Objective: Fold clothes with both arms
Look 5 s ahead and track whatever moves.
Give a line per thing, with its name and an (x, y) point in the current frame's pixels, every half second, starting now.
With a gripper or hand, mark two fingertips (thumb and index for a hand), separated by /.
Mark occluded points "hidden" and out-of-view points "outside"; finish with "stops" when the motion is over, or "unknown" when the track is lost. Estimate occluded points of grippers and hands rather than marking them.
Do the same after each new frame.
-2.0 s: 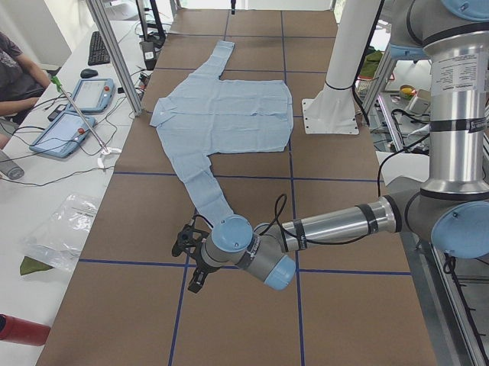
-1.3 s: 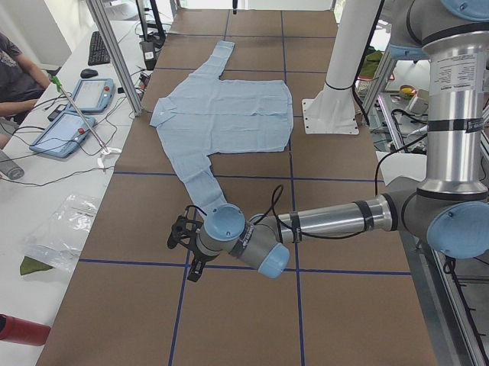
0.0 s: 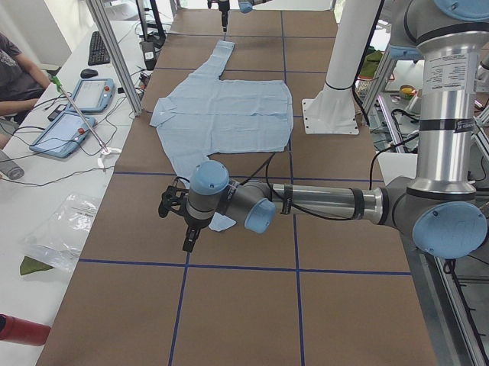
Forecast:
robot's left gripper: (188, 246)/(197, 221) (189, 242)/(199, 218) (190, 240)/(200, 216) (190, 241)/(200, 216) (190, 240)/(200, 216) (190, 240)/(199, 216) (191, 237)/(200, 213) (193, 235)/(203, 211) stops
robot's right gripper: (226, 32)/(227, 26) (222, 40)/(221, 34) (224, 44)/(222, 38) (224, 43)/(222, 39) (222, 44)/(220, 40) (221, 41)/(221, 41) (219, 40)/(219, 40) (219, 52)/(219, 52) (212, 75)/(212, 75) (200, 101)/(200, 101) (199, 112)/(199, 112)

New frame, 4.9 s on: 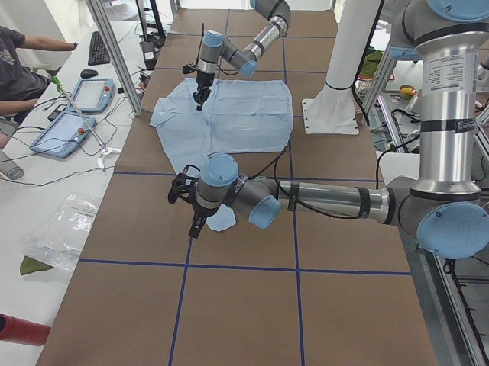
hand on the left: outside outside outside outside outside outside outside outside (44, 85)/(48, 86) (33, 96)/(37, 100) (22, 104)/(25, 110)
hand on the right: (73, 49)/(78, 44) (74, 48)/(79, 43) (75, 46)/(80, 42) (77, 44)/(82, 39) (78, 42)/(84, 36) (78, 42)/(83, 37) (71, 50)/(77, 47) (63, 62)/(68, 60) (53, 75)/(58, 74) (36, 89)/(41, 92) (22, 100)/(27, 106)
robot's left gripper: (194, 232)/(204, 208) (195, 229)/(206, 206) (201, 221)/(207, 198) (208, 226)/(211, 205) (211, 231)/(212, 214) (215, 232)/(215, 215) (218, 232)/(219, 216) (220, 233)/(220, 219) (220, 233)/(220, 222) (218, 214)/(218, 214) (205, 163)/(205, 163)
robot's right gripper: (199, 111)/(199, 111) (199, 113)/(199, 113) (195, 114)/(201, 111) (193, 105)/(203, 101) (195, 89)/(205, 86) (197, 82)/(206, 80) (199, 78)/(208, 76) (199, 78)/(208, 75) (199, 78)/(208, 75) (199, 77)/(208, 75) (202, 68)/(209, 65)

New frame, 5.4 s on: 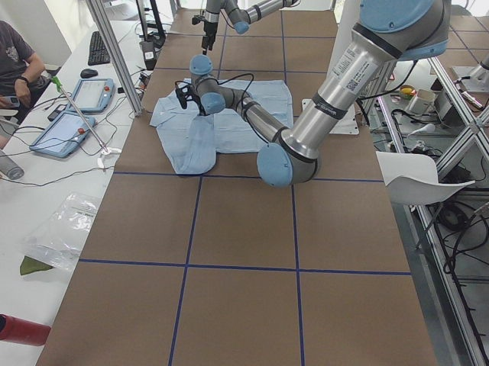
hand on the right: (18, 98)/(24, 105) (15, 97)/(20, 104) (13, 96)/(17, 102) (11, 95)/(14, 100) (10, 94)/(14, 100) (10, 94)/(14, 99) (12, 94)/(15, 99) (24, 101)/(27, 107) outside outside outside
robot's left gripper: (202, 117)/(202, 117) (199, 88)/(199, 88) (205, 87)/(205, 87) (206, 85)/(206, 84) (208, 85)/(207, 83) (215, 83)/(210, 73) (227, 95)/(224, 84) (223, 98)/(220, 87) stops
robot's right gripper: (205, 56)/(210, 52) (207, 54)/(212, 49) (207, 54)/(212, 49) (208, 53)/(213, 49) (207, 53)/(213, 48) (211, 61)/(217, 56) (241, 83)/(248, 77) (268, 83)/(276, 77) (276, 82)/(284, 77) (278, 85)/(285, 79) (281, 83)/(282, 82)

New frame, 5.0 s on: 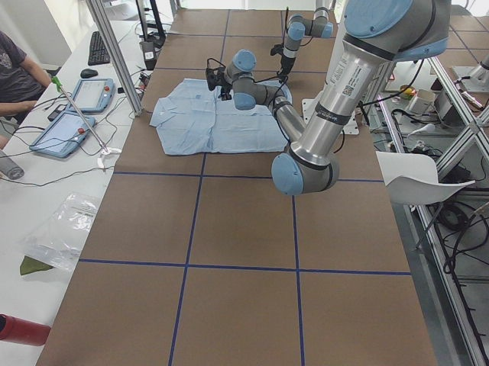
light blue shirt: (222, 117) (222, 117) (222, 117) (223, 116) (223, 116) (223, 116) (223, 116) (223, 115) (222, 114) (217, 114) (211, 114)
robot's left gripper: (220, 97)/(217, 86) (227, 102)/(225, 91) (264, 132)/(261, 122) (286, 151)/(282, 142) (288, 152)/(284, 144) (287, 151)/(284, 143) (285, 151)/(282, 144) (284, 150)/(282, 147) (284, 142)/(284, 142) (274, 123)/(274, 122) (234, 109)/(234, 109)
robot's right gripper: (281, 83)/(282, 82) (282, 81)/(282, 81) (282, 80)/(282, 80) (282, 79)/(282, 79) (281, 78)/(281, 78) (281, 76)/(281, 76) (282, 76)/(282, 76) (282, 76)/(282, 76) (282, 75)/(282, 75) (274, 66)/(274, 66) (251, 56)/(251, 56)

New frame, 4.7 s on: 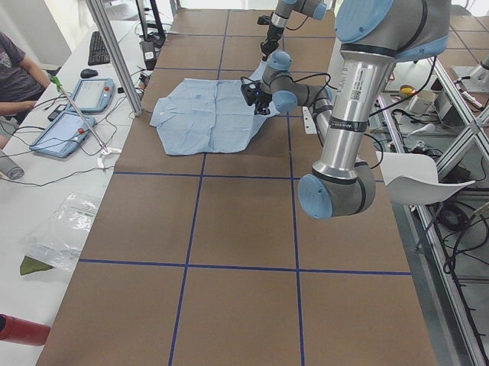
light blue shirt: (215, 114) (208, 115) (200, 116) (195, 117) stops
robot's left gripper: (256, 114)/(256, 114) (220, 106)/(220, 106) (199, 110)/(199, 110) (180, 122)/(180, 122) (171, 132)/(171, 132) (170, 138)/(170, 138) (170, 142)/(170, 141) (172, 147)/(171, 141) (173, 144)/(171, 136) stops
robot's right gripper: (264, 62)/(264, 62) (239, 51)/(239, 51) (216, 51)/(216, 51) (199, 60)/(199, 60) (192, 68)/(192, 68) (189, 72)/(189, 72) (189, 73)/(189, 73) (187, 73)/(188, 73) (190, 70)/(198, 70) (214, 74)/(222, 73) (226, 79)/(233, 77)

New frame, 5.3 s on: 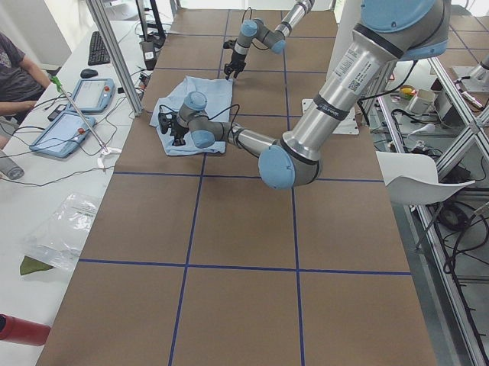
light blue shirt: (195, 117) (195, 117) (201, 113) (220, 100) (238, 96) (255, 95) (261, 95) stops
hand on the left: outside outside outside (74, 72)/(78, 66) (75, 72)/(80, 69) (76, 72)/(82, 73) stops
robot's left gripper: (174, 145)/(172, 136) (175, 145)/(173, 137) (175, 145)/(173, 136) (176, 144)/(174, 135) (185, 136)/(184, 127) (211, 125)/(208, 115) (238, 126)/(233, 115) (248, 131)/(244, 120) (250, 132)/(246, 122) (249, 132)/(246, 124) (243, 129)/(243, 129)
robot's right gripper: (227, 80)/(235, 78) (229, 81)/(233, 80) (233, 79)/(233, 79) (257, 69)/(257, 69) (292, 67)/(292, 67) (315, 70)/(316, 68) (293, 67)/(302, 60) (257, 61)/(269, 58) (252, 60)/(264, 57) stops

